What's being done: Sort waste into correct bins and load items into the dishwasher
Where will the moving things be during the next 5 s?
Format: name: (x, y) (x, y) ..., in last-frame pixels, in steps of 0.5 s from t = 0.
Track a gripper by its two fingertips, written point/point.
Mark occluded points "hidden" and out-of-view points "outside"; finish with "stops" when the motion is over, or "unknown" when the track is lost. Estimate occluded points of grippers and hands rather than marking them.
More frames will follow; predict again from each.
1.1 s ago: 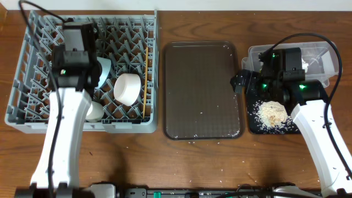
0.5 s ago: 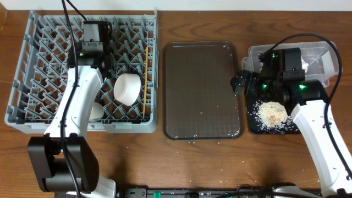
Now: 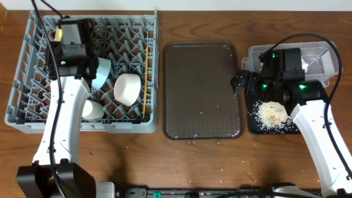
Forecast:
yellow plate: (65, 54) hidden hidden (80, 71) stops
robot's left gripper: (53, 52)/(56, 52) (67, 64)/(70, 64) (61, 62)/(83, 66) (63, 57)/(92, 58) (67, 77)/(102, 77) (64, 101)/(102, 102) stops
robot's right gripper: (232, 81)/(256, 88) (232, 81)/(256, 88) (232, 81)/(256, 88) (232, 81)/(256, 88) (236, 79)/(261, 84) (239, 83)/(267, 80) (240, 90)/(270, 82) (256, 110)/(291, 98) (246, 115)/(275, 106) (244, 118)/(273, 110) (244, 118)/(273, 110)

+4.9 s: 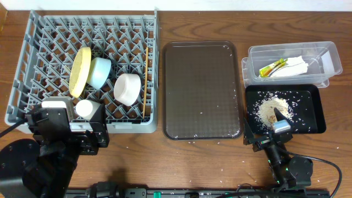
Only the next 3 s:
robot's left gripper: (64, 101)/(102, 102) (64, 101)/(102, 102) (69, 106)/(103, 103) (81, 116)/(110, 113) (95, 114)/(120, 111) stops

